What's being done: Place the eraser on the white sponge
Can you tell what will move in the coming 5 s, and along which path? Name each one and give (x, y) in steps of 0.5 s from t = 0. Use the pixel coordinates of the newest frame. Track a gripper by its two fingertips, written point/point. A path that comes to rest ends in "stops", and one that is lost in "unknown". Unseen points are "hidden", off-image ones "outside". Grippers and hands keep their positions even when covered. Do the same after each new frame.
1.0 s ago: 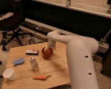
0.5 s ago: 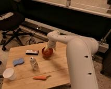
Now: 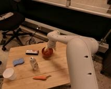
robot's right gripper: (45, 51)/(54, 50) (45, 51)/(54, 50) (45, 51)/(54, 50) (42, 46)/(52, 44) (37, 49)/(44, 42) (32, 51)/(38, 42) (31, 53)/(35, 44) (31, 53)/(35, 44) (31, 54)/(34, 45) (31, 54)/(33, 48) (32, 52)/(32, 51)

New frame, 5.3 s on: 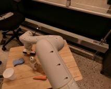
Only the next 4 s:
black and white eraser: (29, 52) (29, 55) (26, 59) (23, 60) (21, 60) (20, 61) (19, 61) (20, 61) (20, 60)
robot's right gripper: (29, 51)/(29, 51) (28, 53)/(28, 53) (26, 58)/(26, 57) (22, 58)/(22, 57) (20, 59)/(20, 59) (19, 60)/(19, 59) (18, 62)/(19, 57) (17, 65)/(19, 55) (18, 65)/(20, 54)

